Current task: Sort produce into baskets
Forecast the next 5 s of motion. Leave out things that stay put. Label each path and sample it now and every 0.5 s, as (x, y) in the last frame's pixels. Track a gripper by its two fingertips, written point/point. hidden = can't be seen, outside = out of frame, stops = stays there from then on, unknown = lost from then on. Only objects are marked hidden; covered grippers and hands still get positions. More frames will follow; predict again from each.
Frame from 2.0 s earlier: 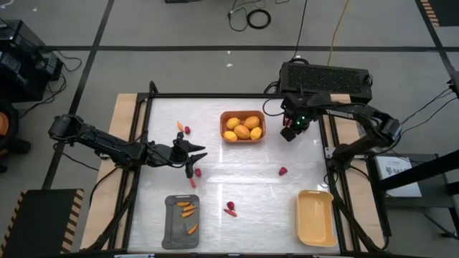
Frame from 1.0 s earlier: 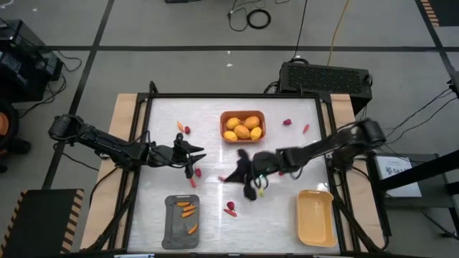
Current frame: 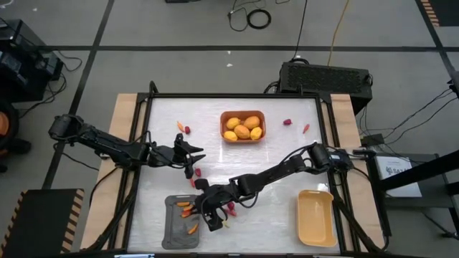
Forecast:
red toy carrot: (191, 214) (192, 223) stops
orange toy carrot: (180, 126) (180, 126) (180, 126) hidden hidden hidden hidden hidden hidden (184, 213) (187, 211)
robot's left gripper: (204, 150)/(206, 155) (202, 151)/(204, 156) (184, 132)/(189, 134) (176, 130)/(181, 130) (180, 132)/(184, 131) (181, 131)/(182, 131) (184, 130)/(184, 130) (193, 167)/(193, 167) (178, 216)/(178, 216) (177, 218)/(178, 219) (186, 214)/(188, 218)
robot's right gripper: (191, 212)/(190, 210) (198, 211)/(196, 204) (238, 194)/(236, 189) (258, 204)/(256, 200) (263, 207)/(262, 203) (263, 207)/(262, 204) (263, 208)/(262, 204) (259, 209)/(258, 205) stops

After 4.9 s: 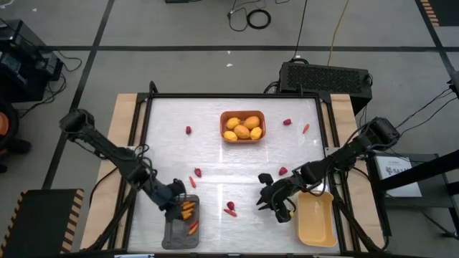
orange toy carrot: (193, 229) (193, 229) (193, 229) (193, 229) (193, 228) (192, 226) (192, 223) stops
robot's left gripper: (182, 215)/(183, 219) (200, 188)/(200, 195) (192, 172)/(189, 178) (190, 174)/(187, 180) (193, 176)/(189, 182) (192, 178)/(188, 184) (193, 178)/(192, 180) (195, 180)/(195, 181) (199, 184)/(199, 184) (186, 210)/(185, 210) (183, 211)/(183, 216)
robot's right gripper: (258, 209)/(257, 205) (257, 207)/(256, 204) (255, 204)/(254, 200) (252, 201)/(251, 198) (252, 201)/(251, 198) (252, 201)/(251, 198) (252, 202)/(252, 198) (252, 202)/(252, 198) (250, 202)/(250, 199) (249, 208)/(248, 204) (253, 216)/(252, 212)

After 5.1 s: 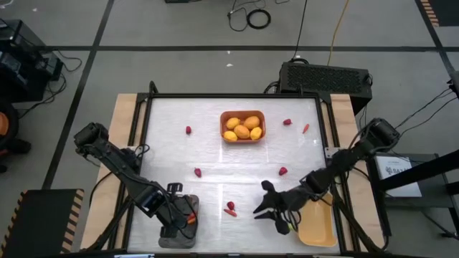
red toy carrot: (230, 213) (230, 213) (230, 213) (230, 213) (230, 213) (231, 213) (231, 213) (213, 219) hidden hidden hidden
robot's left gripper: (183, 211)/(183, 216) (205, 219)/(203, 228) (231, 211)/(229, 218) (228, 212)/(226, 219) (227, 206)/(225, 213) (227, 208)/(225, 215) (227, 213)/(227, 213) (209, 218)/(209, 219) (178, 221)/(178, 221) (172, 221)/(172, 221) (177, 217)/(177, 219)
robot's right gripper: (255, 218)/(254, 214) (256, 221)/(255, 216) (257, 221)/(255, 217) (257, 220)/(256, 216) (257, 220)/(256, 216) (257, 220)/(256, 216) (257, 220)/(256, 216) (257, 220)/(255, 216) (256, 219)/(254, 215) (266, 174)/(267, 171) (296, 136)/(299, 135)

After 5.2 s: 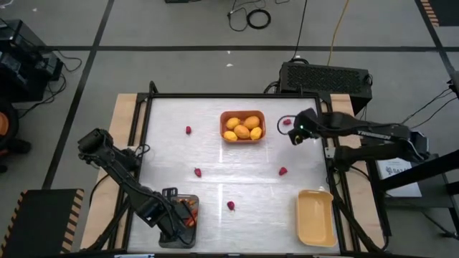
red toy carrot: hidden hidden hidden hidden hidden hidden hidden (205, 188) (182, 199) (184, 200) (178, 206)
robot's left gripper: (178, 215)/(178, 219) (183, 198)/(182, 207) (186, 164)/(188, 171) (193, 164)/(195, 171) (188, 154)/(189, 160) (181, 139)/(183, 145) (178, 132)/(180, 138) (180, 139)/(181, 144) (179, 144)/(181, 149) stops
robot's right gripper: (301, 130)/(305, 128) (306, 132)/(313, 130) (305, 128)/(313, 127) (303, 130)/(309, 129) (306, 127)/(306, 127) (285, 128)/(285, 128) (245, 146)/(245, 146) (204, 189)/(204, 188) (181, 199)/(181, 199) (183, 198)/(184, 192) (191, 179)/(193, 171)

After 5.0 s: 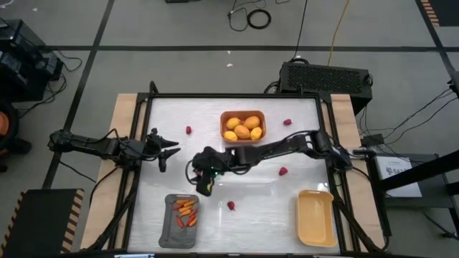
robot's right gripper: (191, 179)/(193, 171) (197, 163)/(201, 157) (196, 171)/(200, 165) (197, 173)/(200, 168) (199, 171)/(200, 171) (196, 174)/(199, 164) (189, 174)/(191, 158) (191, 173)/(193, 160) (193, 171)/(194, 164) (211, 164)/(211, 158) (252, 182)/(252, 176)

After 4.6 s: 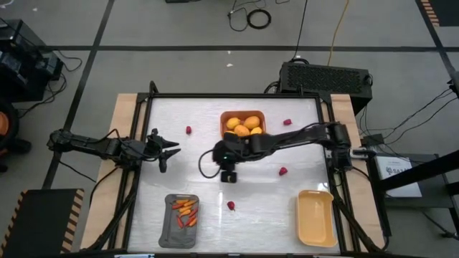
robot's right gripper: (219, 164)/(219, 158) (260, 187)/(261, 181) (298, 211)/(300, 205) (319, 227)/(321, 220) (319, 230)/(324, 219) (299, 214)/(304, 201) (270, 182)/(275, 170) (235, 203)/(235, 190) (230, 212)/(228, 200) stops

